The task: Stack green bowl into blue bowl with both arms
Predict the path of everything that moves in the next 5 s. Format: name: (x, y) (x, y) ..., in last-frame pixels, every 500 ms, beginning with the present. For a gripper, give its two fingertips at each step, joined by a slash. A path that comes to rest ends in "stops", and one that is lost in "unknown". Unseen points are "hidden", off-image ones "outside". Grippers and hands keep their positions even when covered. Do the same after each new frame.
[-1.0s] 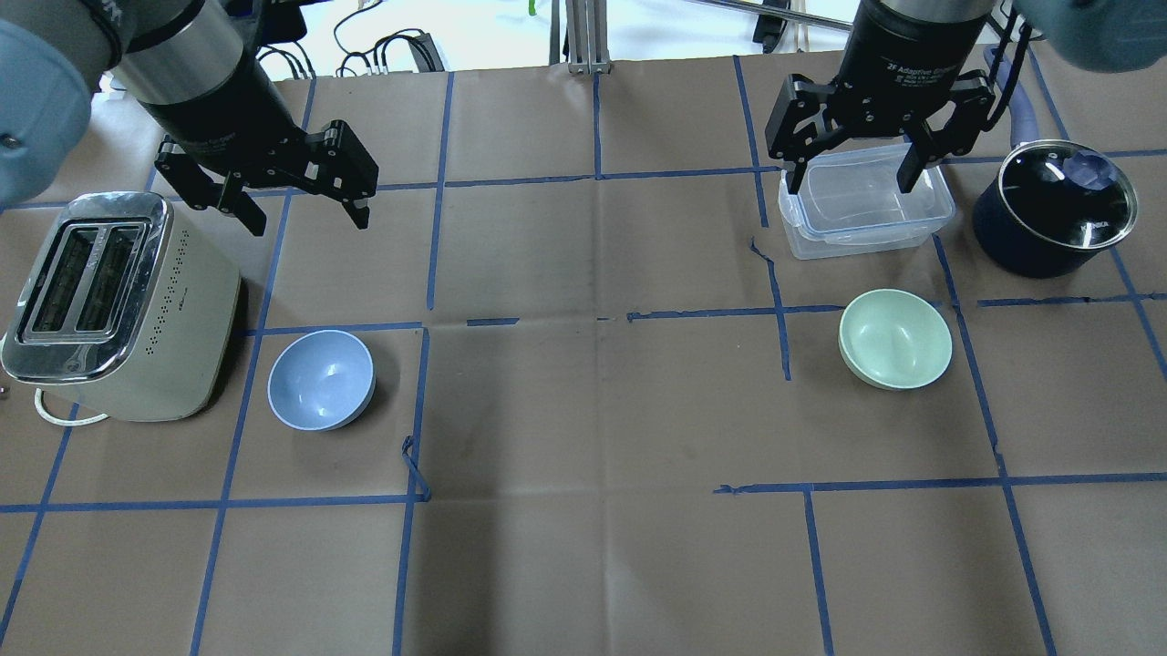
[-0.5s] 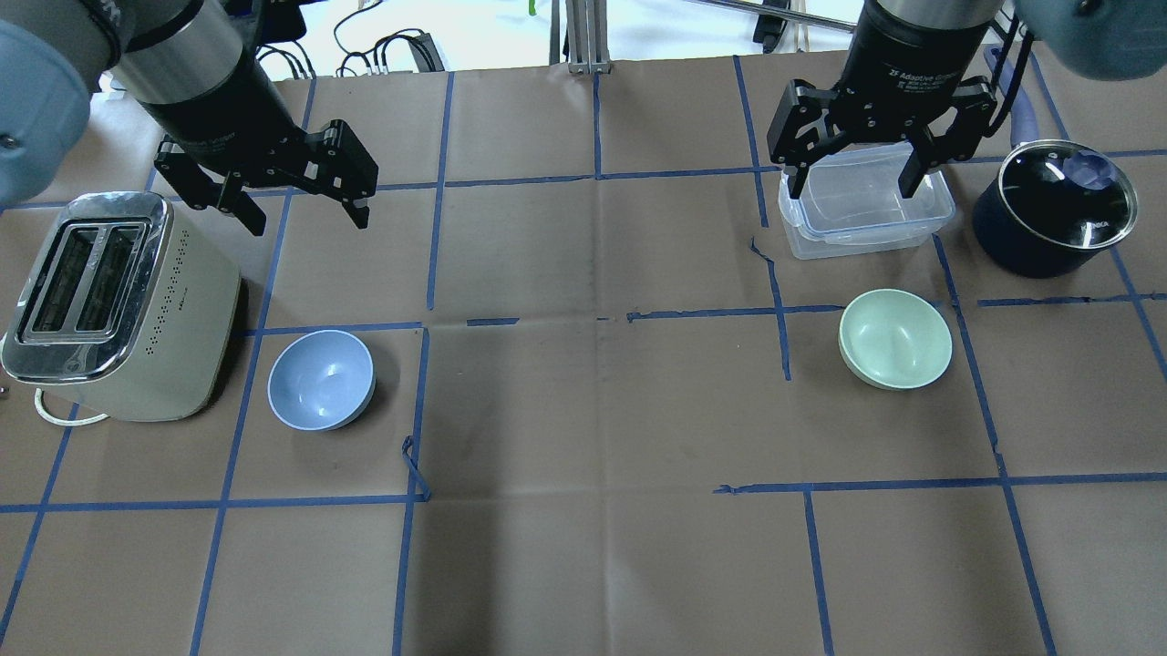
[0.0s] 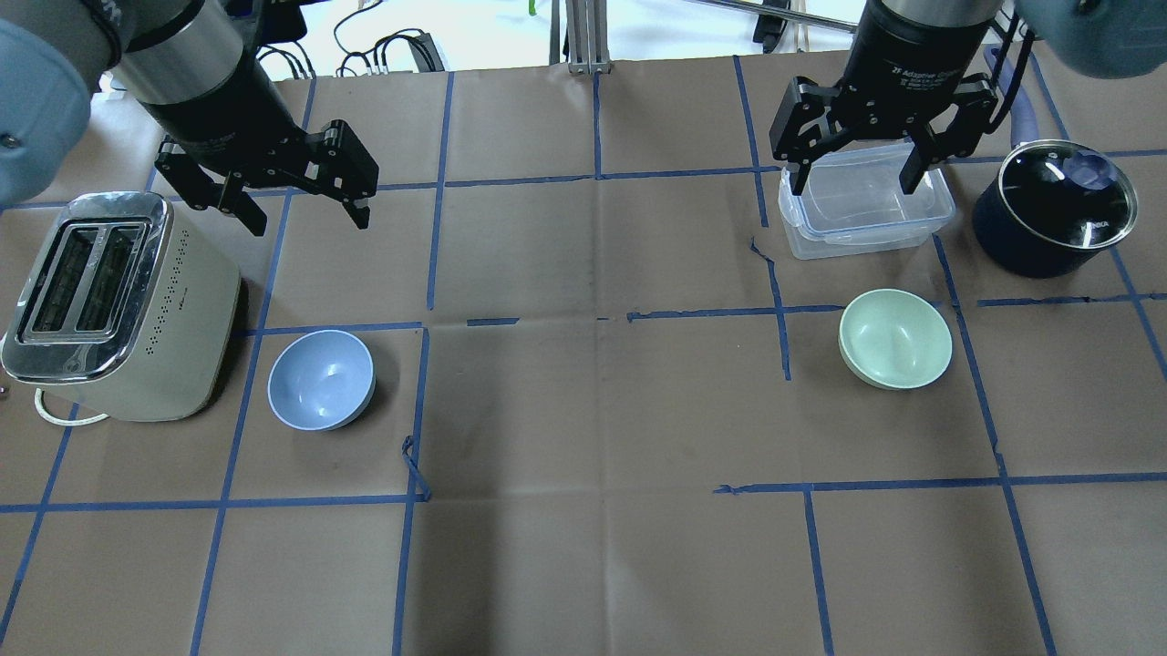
blue bowl: (321, 379) (321, 379) (321, 379) (321, 379) (321, 379) (331, 366) (417, 318) (503, 277) hidden hidden hidden
green bowl: (895, 339) (895, 339) (895, 339) (895, 339) (895, 339) (895, 339) (895, 339) (898, 338) (905, 334) (893, 298) (874, 248)
robot's left gripper: (267, 230)/(361, 221) (288, 267)/(375, 262) (331, 328)/(400, 326) (346, 370)/(409, 370) (362, 382)/(393, 382) (376, 371)/(380, 371) (459, 314)/(463, 314) (600, 280)/(604, 281) (619, 313)/(630, 316) (579, 280)/(639, 291) (439, 240)/(521, 247)
robot's right gripper: (803, 185)/(904, 183) (905, 166)/(1002, 162) (983, 213)/(1071, 210) (949, 291)/(1026, 288) (916, 354)/(987, 351) (916, 366)/(985, 363) (918, 359)/(977, 357) (940, 355)/(952, 354) (960, 327)/(963, 327) (989, 267)/(992, 267) (996, 211)/(1000, 212)

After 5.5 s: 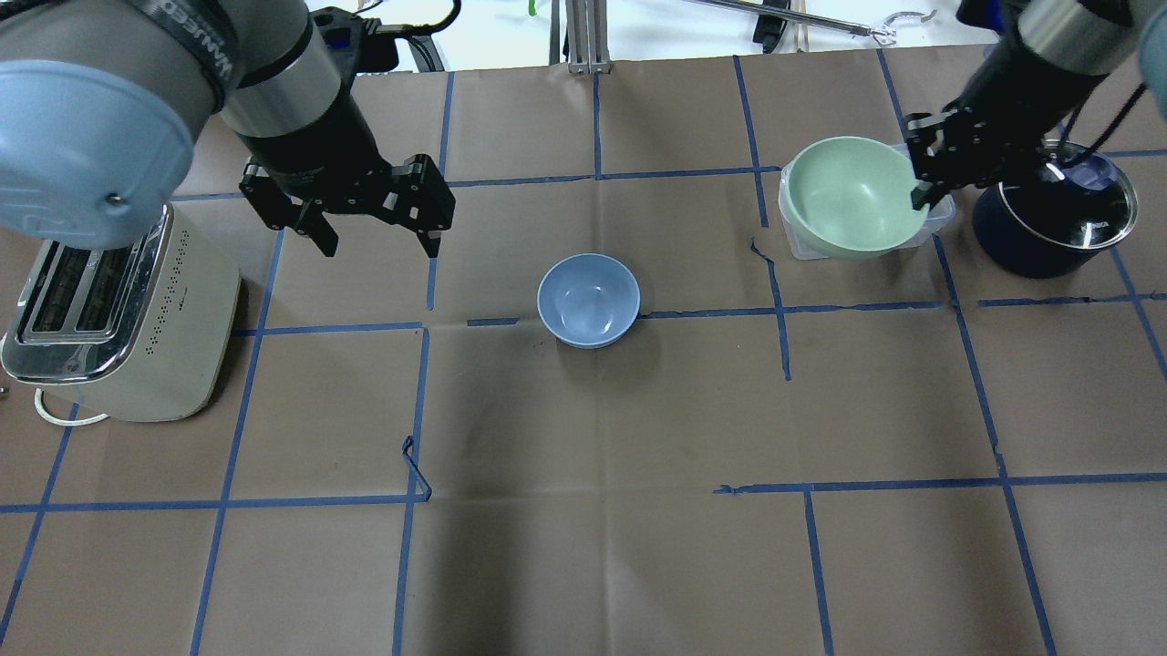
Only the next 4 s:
green bowl: (855, 197) (744, 234) (633, 271) (587, 288) stops
robot's left gripper: (321, 254)/(416, 251) (294, 247)/(388, 239) (286, 235)/(380, 226) stops
robot's right gripper: (873, 204)/(876, 204) (698, 235)/(701, 236) (636, 278)/(639, 278) (640, 298)/(642, 299) (637, 295)/(640, 295) (619, 257)/(662, 270) (680, 197)/(760, 213) (798, 214)/(894, 222) (814, 216)/(915, 222)

